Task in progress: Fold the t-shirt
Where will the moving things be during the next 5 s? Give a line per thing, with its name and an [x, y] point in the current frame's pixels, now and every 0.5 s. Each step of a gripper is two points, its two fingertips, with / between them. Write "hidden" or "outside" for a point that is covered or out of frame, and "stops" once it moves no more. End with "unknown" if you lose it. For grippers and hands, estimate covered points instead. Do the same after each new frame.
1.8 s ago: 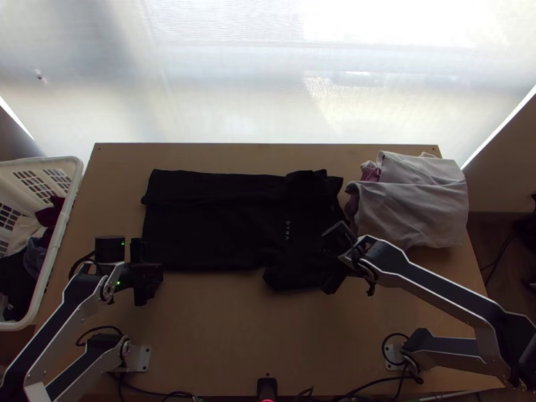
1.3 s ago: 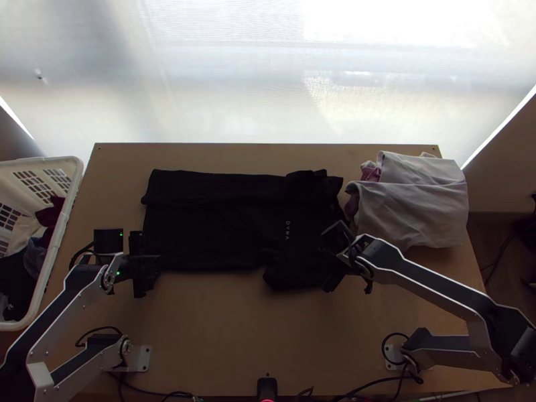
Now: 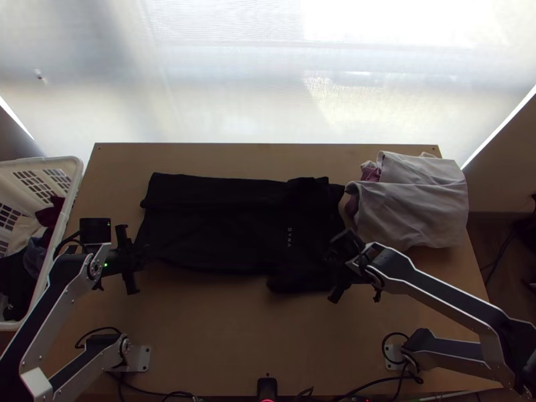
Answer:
black t-shirt: [247, 229] [248, 242] [248, 255] [249, 253] [247, 244] [248, 241] [249, 239] [249, 238] [246, 238] [237, 237] [235, 237]
robot's left gripper: [150, 258]/[150, 258] [141, 269]/[141, 269] [135, 278]/[135, 278] [135, 266]/[135, 266] [142, 249]/[142, 249] [155, 235]/[155, 235] [160, 229]/[160, 229] [159, 230]/[159, 230] [153, 211]/[156, 236] [140, 200]/[147, 226] [141, 194]/[150, 221]
robot's right gripper: [334, 275]/[334, 274] [342, 295]/[342, 295] [350, 310]/[350, 310] [347, 285]/[348, 284] [343, 256]/[343, 256] [339, 249]/[340, 249] [336, 244]/[336, 244] [343, 245]/[343, 244] [337, 247]/[349, 237] [333, 240]/[351, 226] [327, 235]/[346, 221]

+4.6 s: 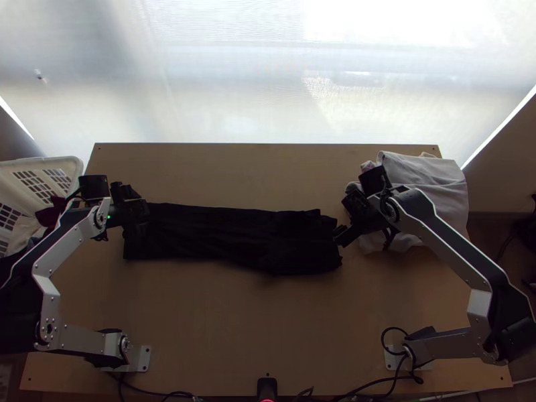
robot's left gripper: [142, 199]/[148, 225] [137, 193]/[148, 220] [125, 203]/[142, 230] [135, 216]/[153, 242] [157, 243]/[163, 269] [158, 246]/[160, 270] [155, 237]/[157, 260] [153, 233]/[156, 256] [153, 226]/[157, 249] [155, 228]/[156, 241] [155, 233]/[155, 233]
robot's right gripper: [332, 238]/[351, 224] [324, 236]/[344, 221] [312, 246]/[330, 228] [299, 237]/[301, 235] [286, 240]/[286, 240] [284, 238]/[284, 238] [283, 240]/[283, 240] [283, 237]/[283, 237] [283, 237]/[283, 237] stops

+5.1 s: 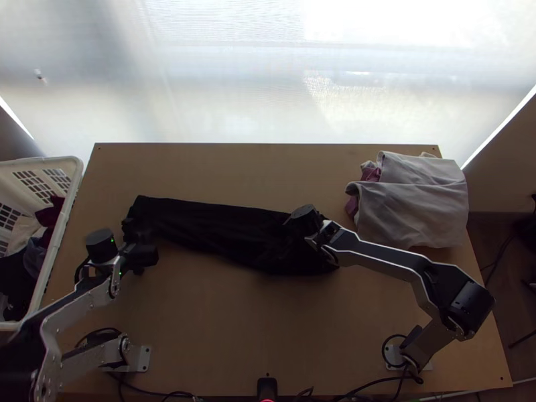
black t-shirt: [238, 235] [238, 240] [241, 240] [251, 239] [265, 238] [280, 240] [289, 242] [291, 244] stops
robot's left gripper: [153, 231]/[153, 231] [150, 244]/[150, 244] [153, 245]/[153, 245] [186, 231]/[186, 231] [221, 229]/[221, 229] [269, 226]/[269, 226] [318, 245]/[318, 245] [344, 240]/[326, 259] [334, 243]/[317, 267] [289, 241]/[279, 271] [249, 219]/[257, 246]
robot's right gripper: [287, 234]/[287, 234] [286, 234]/[286, 234] [282, 240]/[282, 240] [281, 239]/[281, 239] [299, 230]/[299, 230] [341, 224]/[341, 224] [366, 226]/[366, 226] [379, 226]/[379, 226] [384, 226]/[384, 226] [377, 228]/[377, 228] [332, 228]/[332, 228]

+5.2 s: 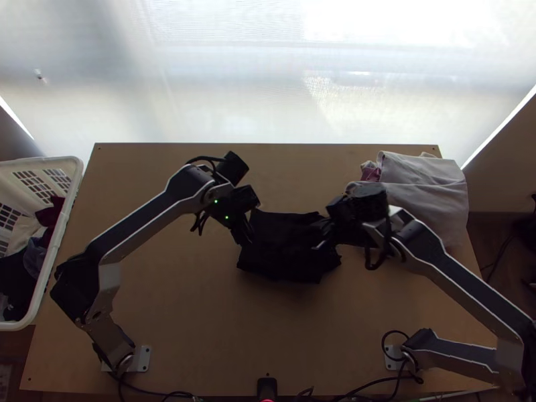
black t-shirt: [288, 246] [288, 246] [290, 247] [291, 247] [291, 247] [291, 247] [302, 242] [311, 239] stops
robot's left gripper: [246, 229]/[253, 241] [266, 242]/[266, 242] [268, 251]/[268, 251] [262, 252]/[262, 252] [259, 252]/[259, 252] [256, 253]/[256, 253] [253, 252]/[253, 252] [253, 249]/[253, 249] [275, 241]/[275, 241] [283, 248]/[283, 248] [273, 238]/[284, 246]
robot's right gripper: [308, 228]/[308, 228] [274, 254]/[274, 254] [292, 263]/[292, 263] [341, 257]/[341, 257] [329, 249]/[329, 249] [281, 251]/[281, 251] [293, 241]/[293, 241] [324, 229]/[324, 229] [334, 233]/[334, 233] [356, 231]/[356, 231] [361, 234]/[374, 225]

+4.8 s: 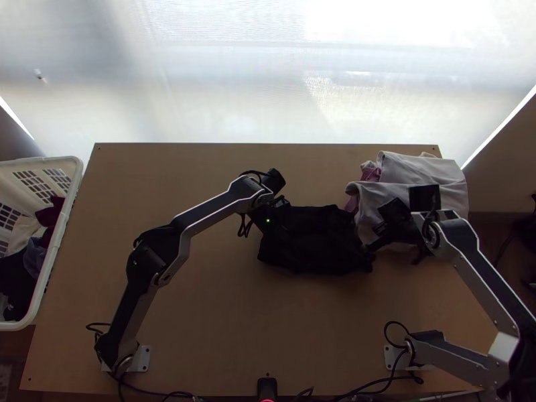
black t-shirt: [312, 239] [312, 239] [312, 239] [312, 239] [312, 239] [312, 238] [316, 237] [319, 236] [305, 212] [301, 170] [313, 145]
robot's left gripper: [282, 247]/[282, 247] [263, 216]/[280, 228] [219, 188]/[240, 196] [186, 175]/[208, 181] [170, 171]/[193, 176] [161, 173]/[183, 177] [147, 176]/[169, 180] [135, 177]/[157, 180] [131, 178]/[153, 180] [127, 179]/[149, 179] [124, 179]/[147, 178]
robot's right gripper: [371, 229]/[372, 228] [339, 245]/[359, 226] [289, 267]/[303, 239] [267, 276]/[275, 251] [265, 265]/[273, 243] [268, 252]/[275, 232] [278, 240]/[278, 238] [277, 225]/[277, 224] [286, 185]/[287, 184] [296, 128]/[298, 127] [319, 98]/[321, 97]

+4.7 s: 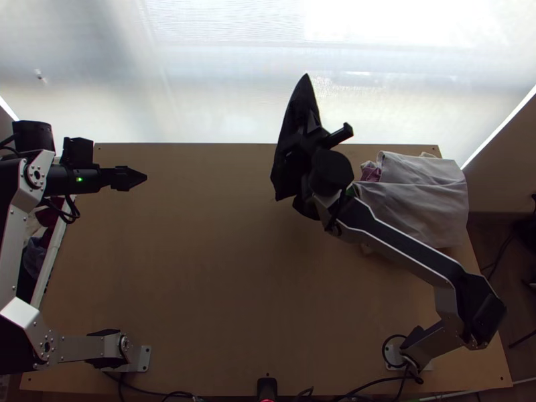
black t-shirt: [302, 151] [320, 141] [338, 133] [349, 131] [360, 139] [394, 161] [416, 179] [419, 184] stops
robot's left gripper: [126, 179]/[148, 180] [123, 179]/[146, 178] [122, 178]/[145, 176] [119, 177]/[142, 175] [119, 180]/[143, 178] [127, 181]/[153, 181] [144, 184]/[170, 188] [150, 187]/[176, 193] [150, 189]/[176, 196] [143, 194]/[170, 201] [130, 203]/[159, 210]
robot's right gripper: [305, 111]/[306, 110] [328, 92]/[329, 91] [355, 82]/[357, 81] [366, 83]/[368, 82] [380, 90]/[383, 90] [444, 133]/[446, 133] [474, 179]/[476, 179] [454, 203]/[488, 199] [441, 216]/[479, 208] [467, 185]/[472, 185] [427, 164]/[427, 164]

